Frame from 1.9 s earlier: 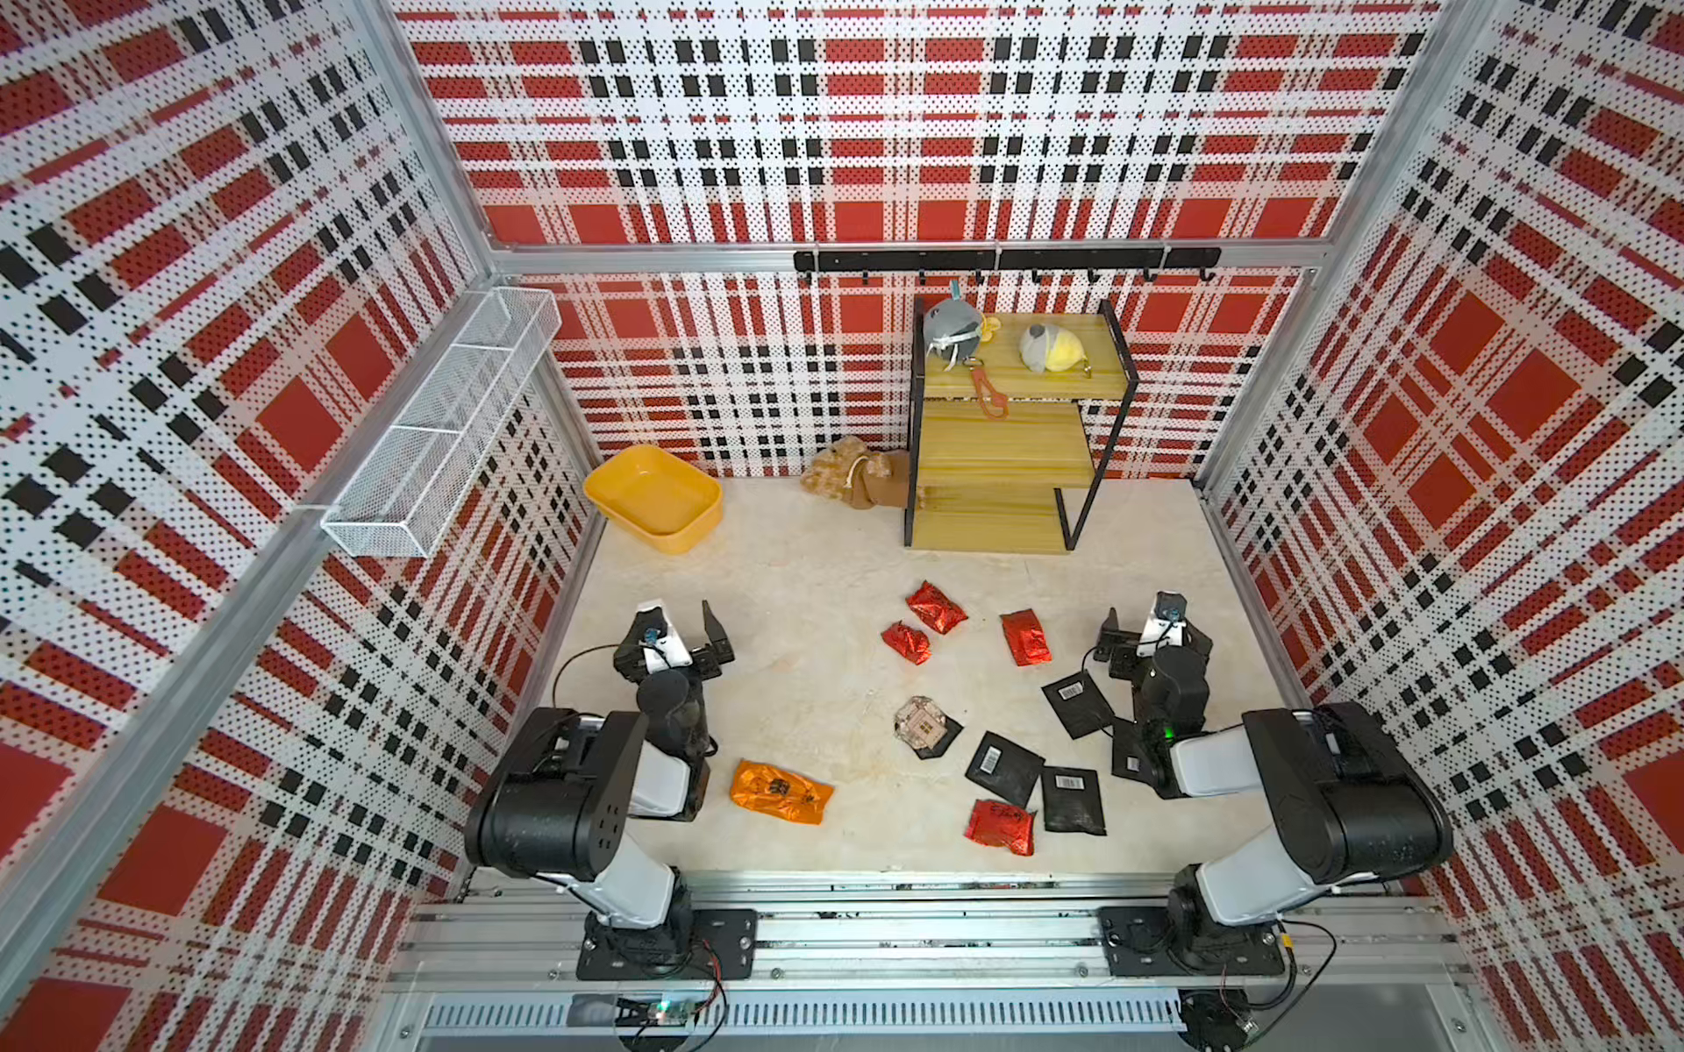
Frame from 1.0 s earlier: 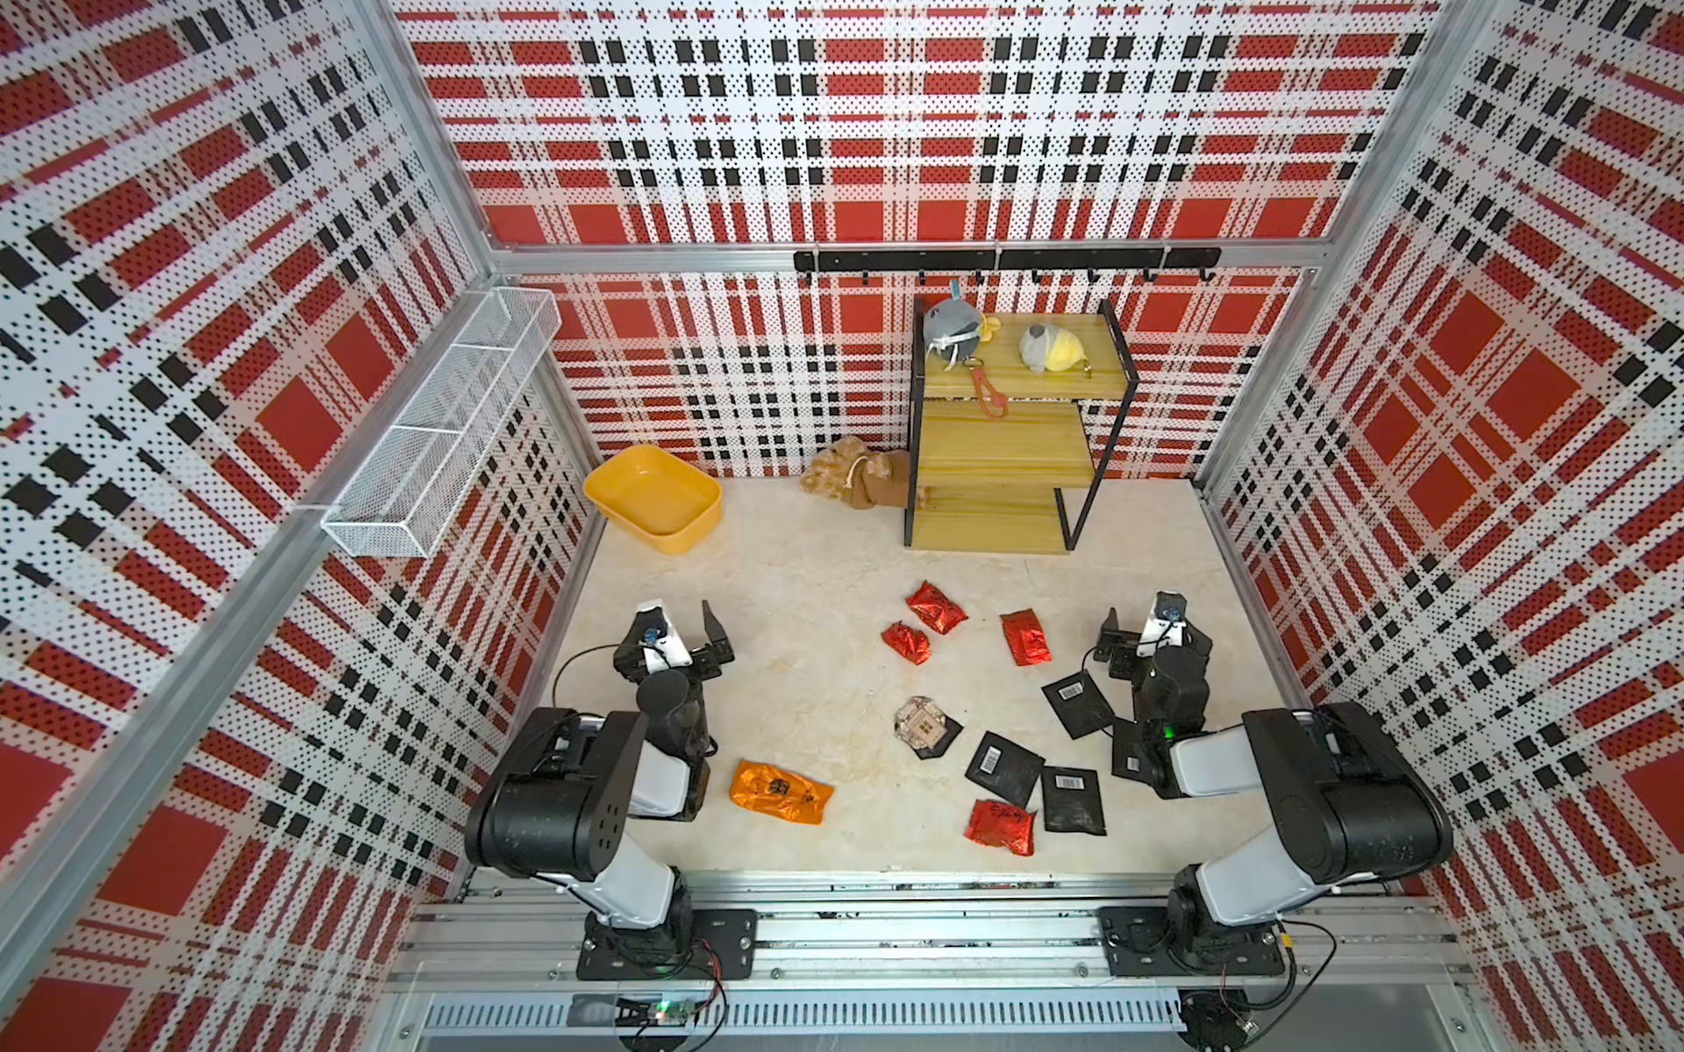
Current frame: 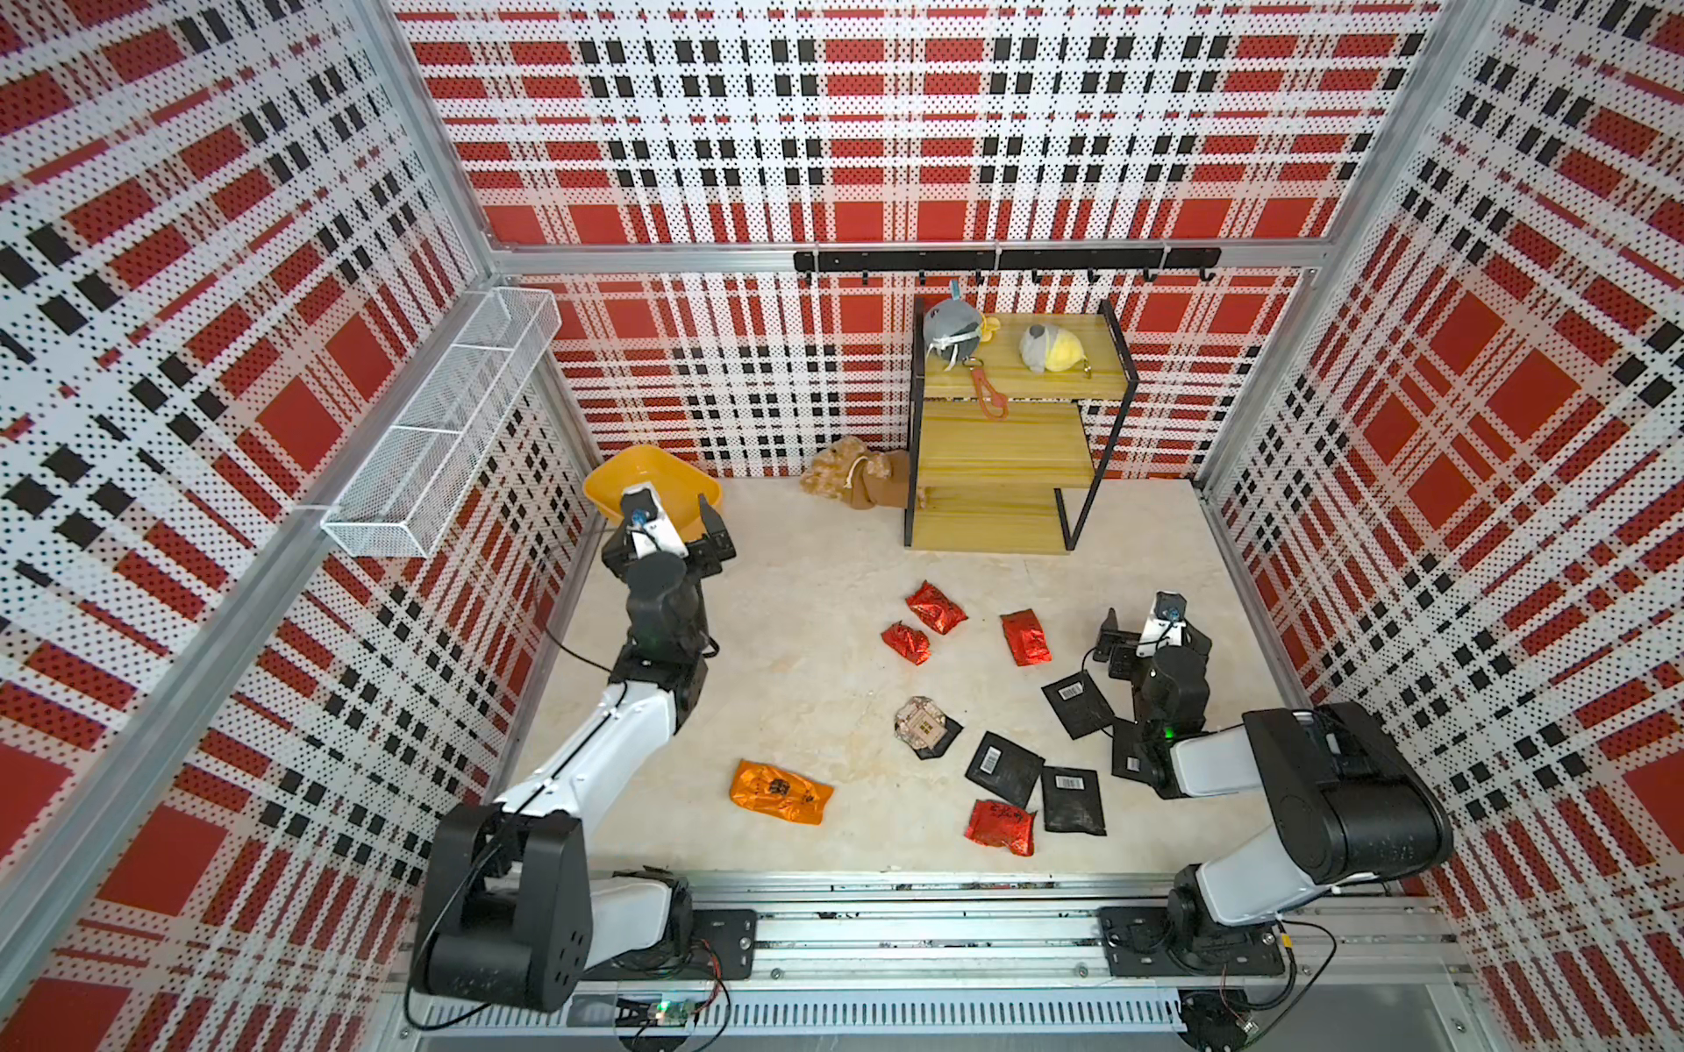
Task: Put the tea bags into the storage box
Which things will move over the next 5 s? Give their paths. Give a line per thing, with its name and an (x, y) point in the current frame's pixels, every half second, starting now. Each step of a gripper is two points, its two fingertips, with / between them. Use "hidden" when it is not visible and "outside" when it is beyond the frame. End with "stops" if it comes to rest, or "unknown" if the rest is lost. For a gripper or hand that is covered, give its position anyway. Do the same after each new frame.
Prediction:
yellow storage box: (653, 497) (653, 497) (653, 497) (653, 497) (657, 510) (700, 540) (784, 572) (813, 583) stops
red tea bag: (1026, 636) (1026, 636) (1026, 636) (1026, 636) (1026, 636) (1026, 636) (1026, 636) (1026, 636) (1028, 638) (1035, 641) (995, 623)
robot's left gripper: (630, 520)/(702, 499) (661, 467)/(720, 461) (681, 508)/(731, 504) (688, 521)/(735, 519) (709, 531)/(755, 531) (771, 564)/(812, 566) (850, 607)/(892, 610) (840, 572)/(896, 571) (766, 535)/(831, 524) (763, 650)/(828, 627) (749, 715)/(805, 676)
robot's right gripper: (1112, 611)/(1180, 621) (1113, 612)/(1180, 622) (1112, 611)/(1179, 620) (1112, 611)/(1179, 620) (1099, 561)/(1166, 563) (1057, 572)/(1119, 574) (1038, 602)/(1098, 603) (1018, 615)/(1075, 615) (999, 634)/(1054, 631) (1012, 637)/(1048, 634) (975, 622)/(1011, 613)

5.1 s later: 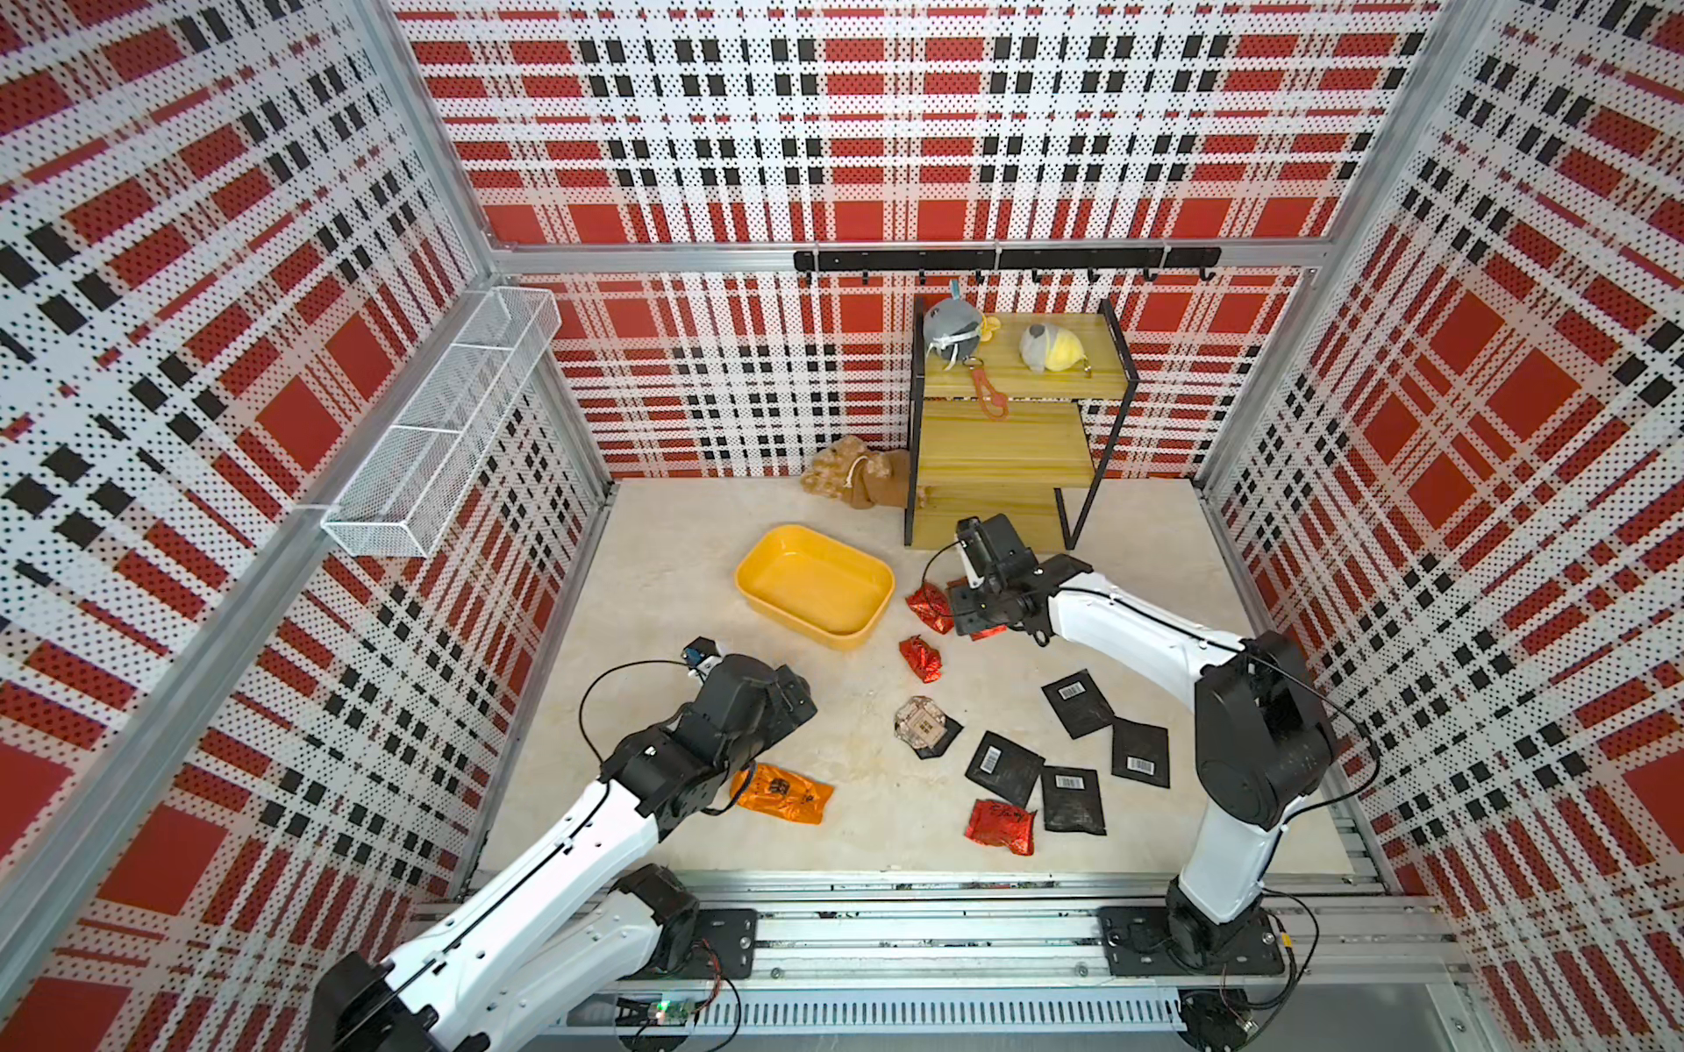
red tea bag: (984, 618) (858, 568) (839, 608) stops
orange tea bag: (782, 792) (782, 792) (782, 792) (782, 792) (782, 792) (782, 792) (782, 794) (784, 800) (783, 797) (780, 783) (788, 705)
robot's left gripper: (750, 726)/(805, 686) (756, 768)/(808, 723) (755, 792)/(800, 740) (756, 801)/(808, 747) (739, 803)/(785, 747) (737, 811)/(789, 761) (742, 809)/(794, 762) (749, 803)/(785, 773) (756, 793)/(783, 771) (759, 773)/(778, 756) (766, 709)/(781, 694)
robot's right gripper: (953, 609)/(989, 599) (846, 577)/(880, 564) (822, 590)/(865, 573) (868, 551)/(920, 534) (943, 564)/(997, 550) (957, 563)/(1010, 551) (961, 571)/(1014, 560) (968, 573)/(1021, 560) stops

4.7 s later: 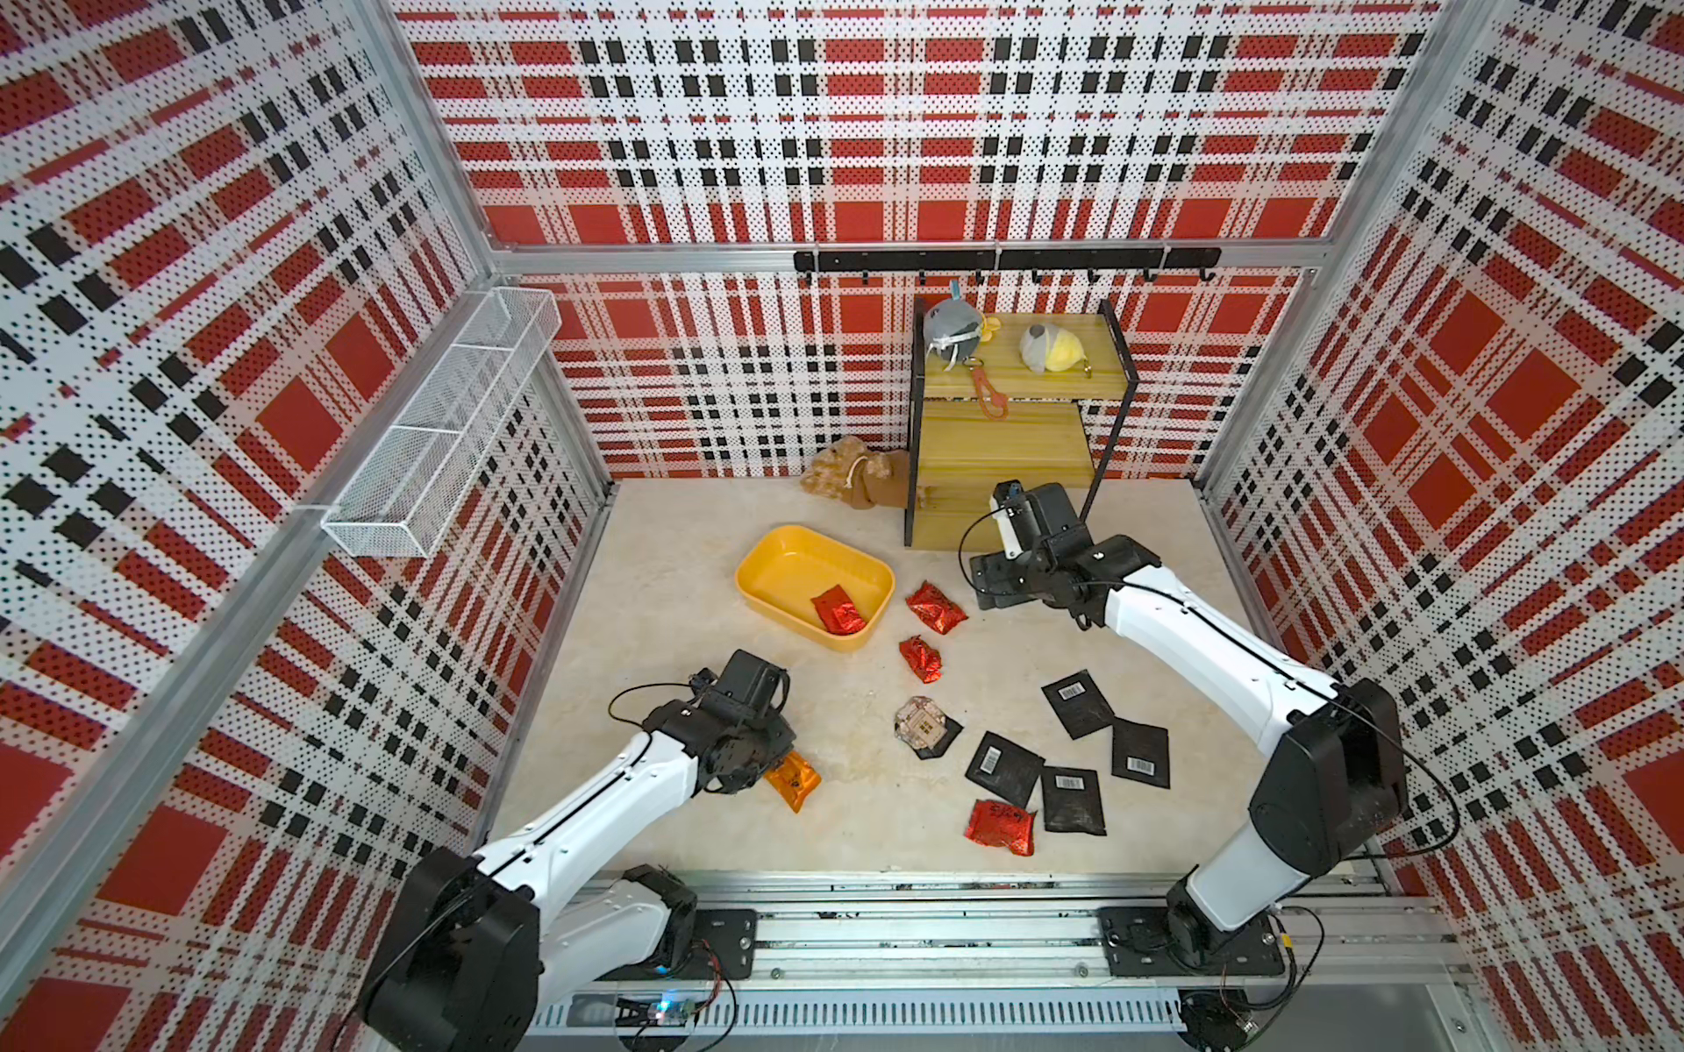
large red tea bag: (1000, 826) (1000, 826) (1000, 826) (1000, 826) (1000, 826) (1000, 826) (1000, 826) (998, 822) (983, 788) (917, 650) (836, 577)
orange tea bag: (782, 771) (793, 662) (800, 601) (803, 584) (803, 584) (803, 584) hidden hidden (803, 579) stops
robot's left gripper: (763, 756)/(780, 741) (769, 660)/(784, 645) (795, 560)/(810, 548) (787, 550)/(827, 520) (800, 570)/(845, 541) (810, 621)/(858, 592) (808, 634)/(855, 605) (807, 632)/(855, 603) (799, 645)/(845, 615) (780, 657)/(825, 624) (773, 662)/(817, 627)
robot's right gripper: (976, 577)/(1029, 565) (980, 586)/(1033, 575) (999, 612)/(1054, 606) (986, 704)/(1041, 711) (1012, 773)/(1055, 783) (1022, 812)/(1056, 819) (1016, 819)/(1043, 825) (1027, 828)/(1034, 829) (1015, 794)/(1017, 795) (942, 632)/(943, 632) (854, 562)/(863, 563)

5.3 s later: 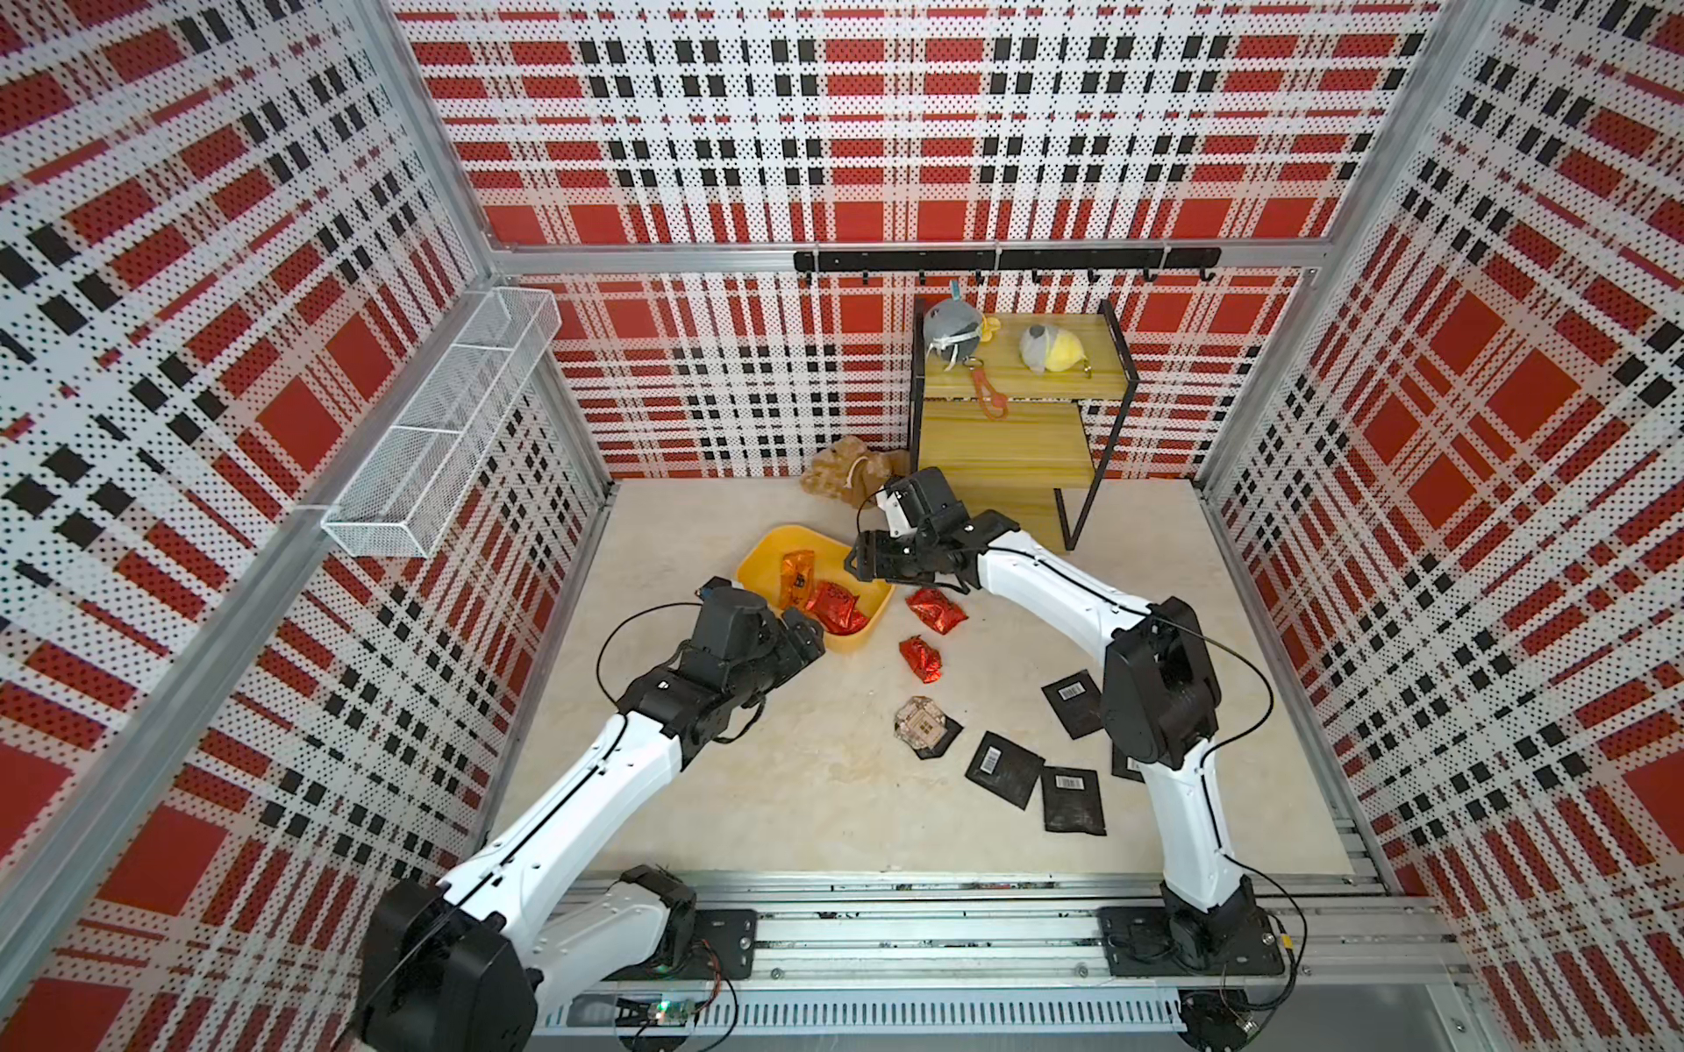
small red tea bag: (921, 657) (921, 657) (921, 657) (918, 657) (912, 655) (881, 590) (847, 565) (826, 573) stops
robot's left gripper: (776, 663)/(820, 629) (778, 678)/(824, 645) (773, 679)/(817, 644) (766, 686)/(809, 650) (764, 690)/(807, 654) (764, 695)/(807, 659) (782, 702)/(826, 668) (826, 728)/(873, 702) (855, 733)/(901, 710) (878, 733)/(922, 712) (889, 737)/(931, 717)
robot's right gripper: (847, 562)/(883, 566) (901, 624)/(951, 612) (901, 660)/(951, 642) (903, 671)/(940, 658) (905, 666)/(929, 657) (885, 603)/(910, 596) (837, 573)/(878, 564) (919, 620)/(967, 614) (952, 708)/(972, 711) (942, 726)/(947, 727) (939, 731)/(943, 731)

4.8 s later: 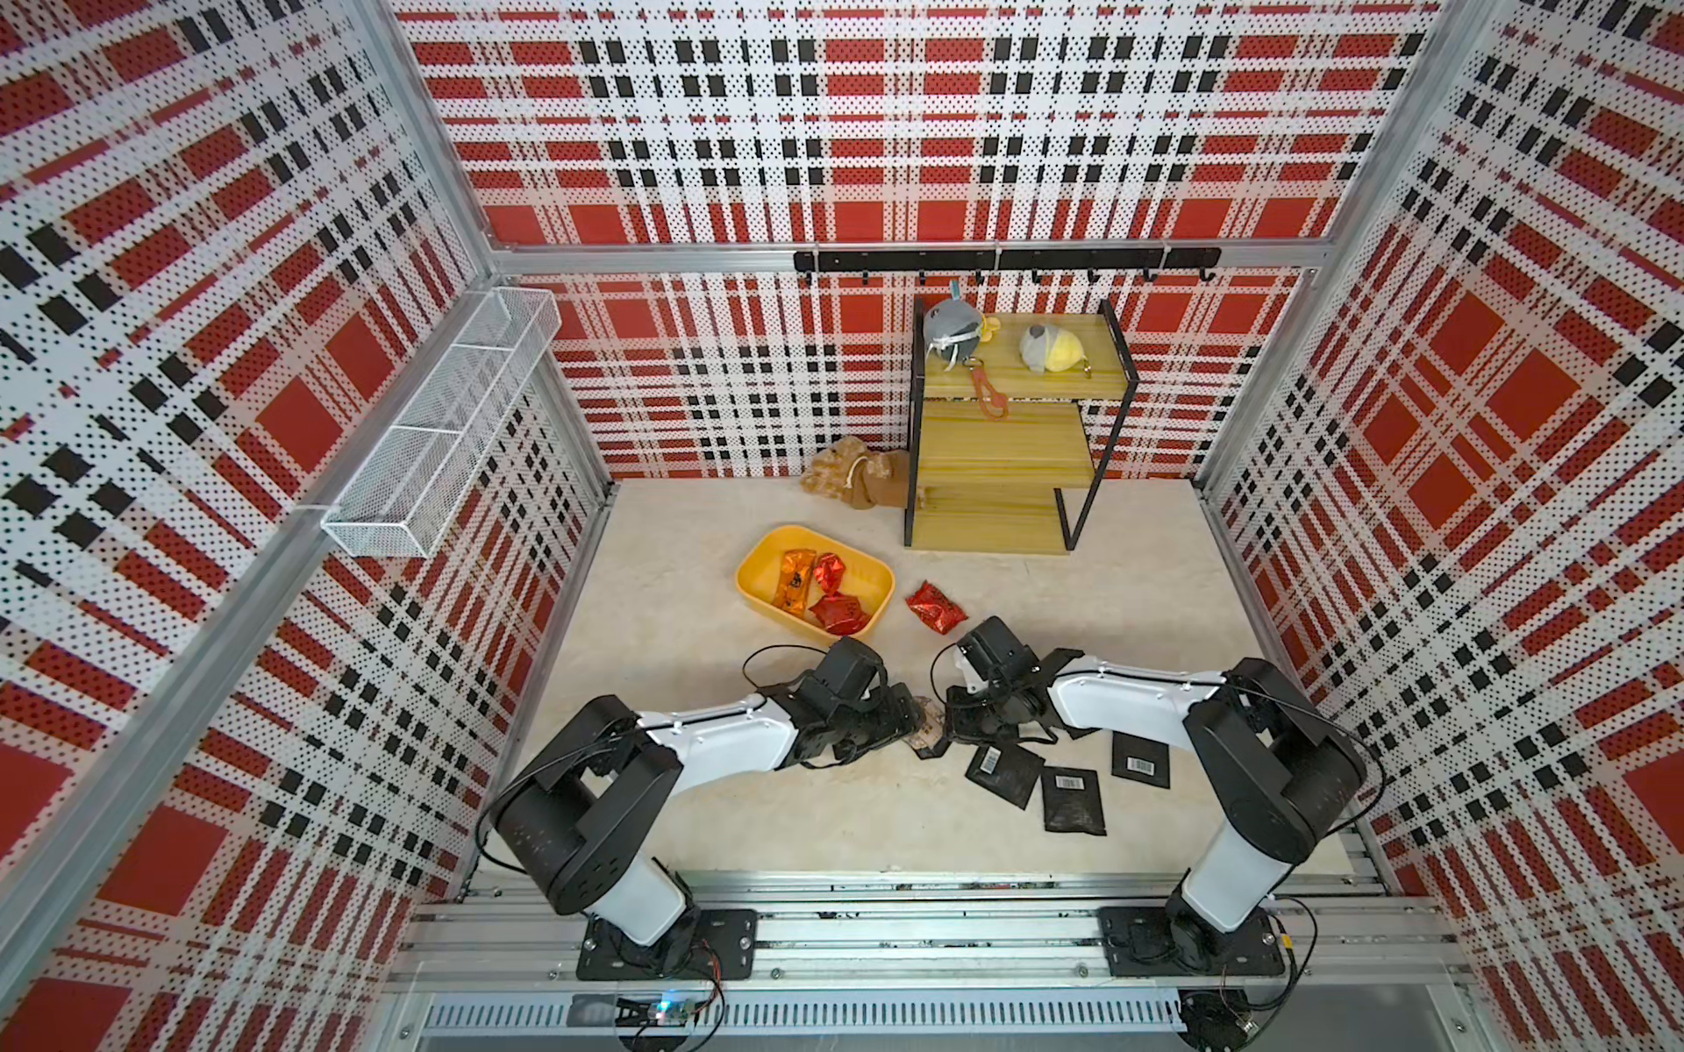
patterned black tea bag: (924, 726) (919, 724) (920, 721) (931, 719) (934, 657) (860, 610) (807, 589) (811, 594) stops
robot's left gripper: (881, 739)/(924, 718) (895, 733)/(935, 715) (908, 725)/(935, 711) (925, 718)/(928, 716) (933, 679)/(936, 677) (816, 572)/(818, 570) (793, 584)/(802, 576) (768, 567)/(802, 541) (726, 538)/(767, 510) (731, 538)/(770, 511) (758, 555)/(797, 532)
robot's right gripper: (944, 733)/(948, 734) (941, 729)/(944, 729) (940, 729)/(944, 729) (942, 716)/(960, 719) (958, 640)/(1000, 654) (939, 594)/(988, 591) (916, 611)/(963, 594) (909, 611)/(955, 592) (922, 615)/(955, 601) (930, 616)/(959, 606) (933, 589)/(964, 581)

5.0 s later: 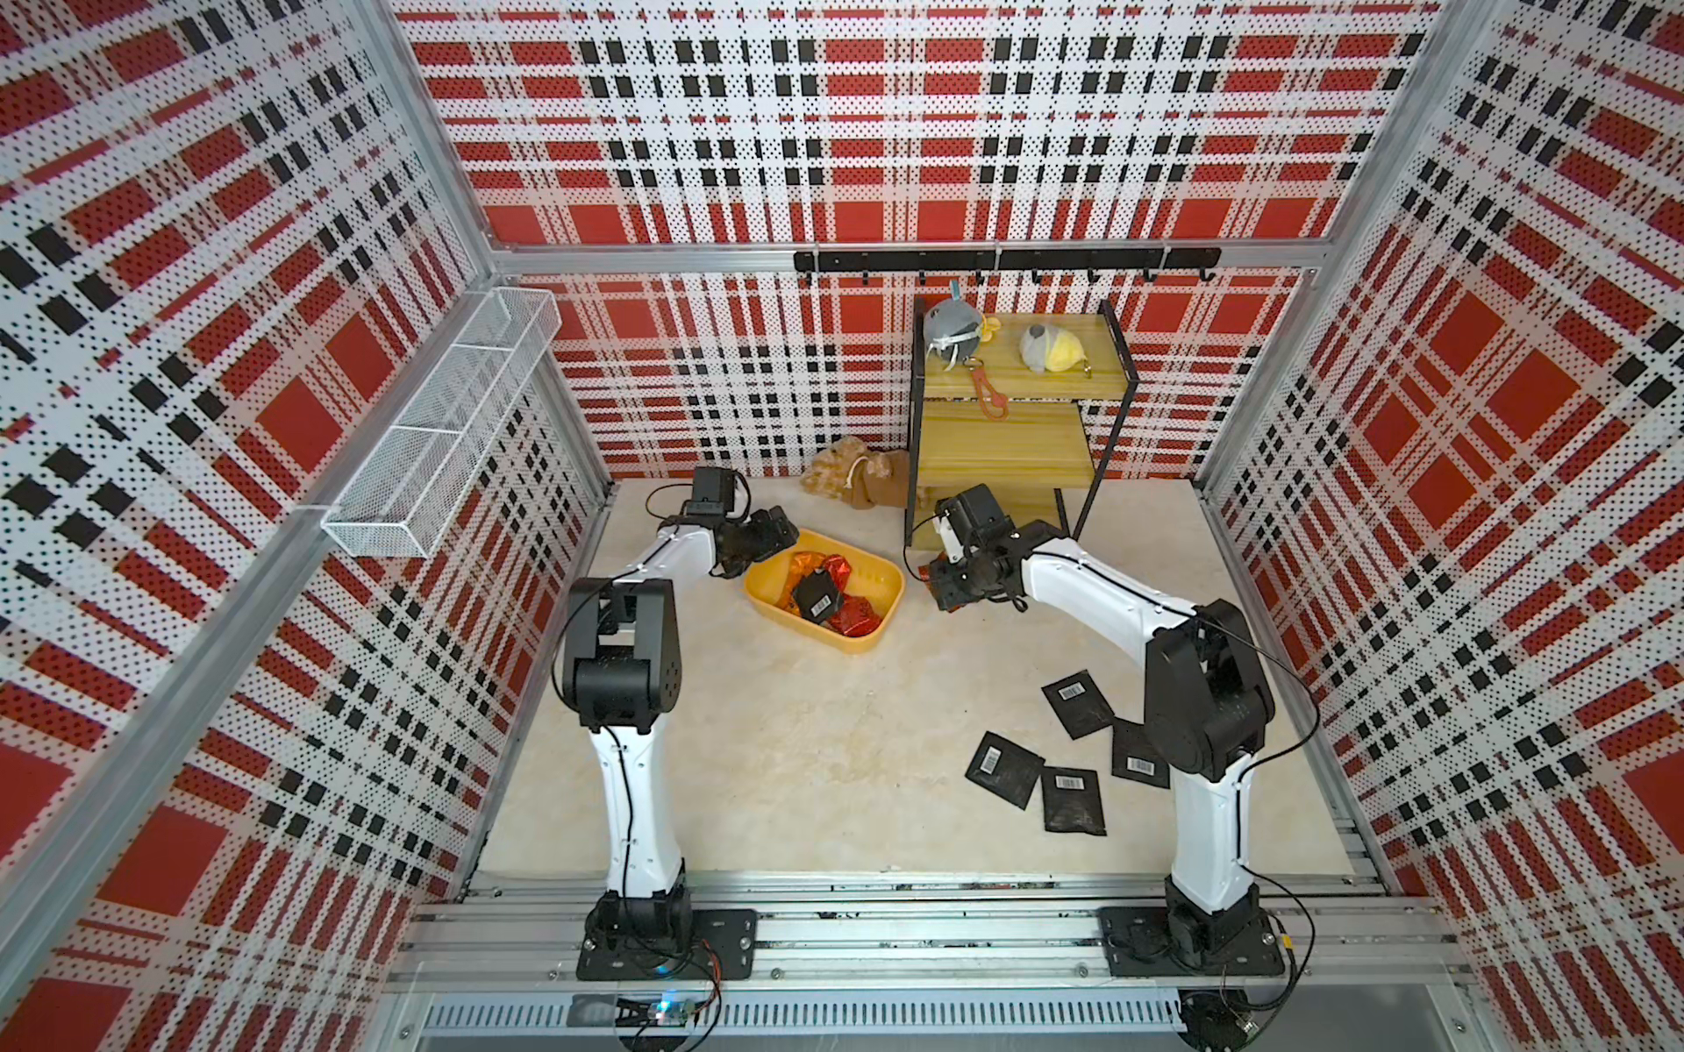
yellow storage box: (824, 589) (894, 601) (938, 608) stops
red tea bag: (852, 615) (931, 619) (980, 621) (981, 621) (981, 621) (981, 621) (981, 621) hidden (981, 621) stops
small red tea bag: (834, 573) (893, 583) (929, 589) stops
large red tea bag: (852, 615) (931, 619) (980, 621) stops
orange tea bag: (800, 579) (856, 600) (889, 612) stops
patterned black tea bag: (818, 597) (886, 613) (926, 623) stops
black tea bag: (1139, 752) (1139, 752) (1139, 752) (1139, 752) (1139, 752) (1139, 752) (1132, 749) (1118, 739) stops
robot's left gripper: (758, 555)/(797, 532) (810, 595)/(852, 579) (846, 586)/(892, 567) (816, 577)/(868, 555) (812, 624)/(868, 604) (851, 659)/(910, 645) (891, 680)/(950, 671) (969, 680)/(1017, 678) (1088, 708)/(1092, 708) (1069, 723)/(1100, 720) (1075, 731)/(1105, 727)
robot's right gripper: (933, 589)/(964, 581) (936, 579)/(968, 572) (944, 588)/(976, 580) (944, 594)/(990, 584) (1028, 619)/(1088, 626) (1123, 700)/(1177, 736) (1120, 721)/(1165, 764) (1110, 710)/(1150, 754) (1115, 712)/(1152, 758) (1117, 699)/(1148, 745) (1108, 688)/(1135, 732)

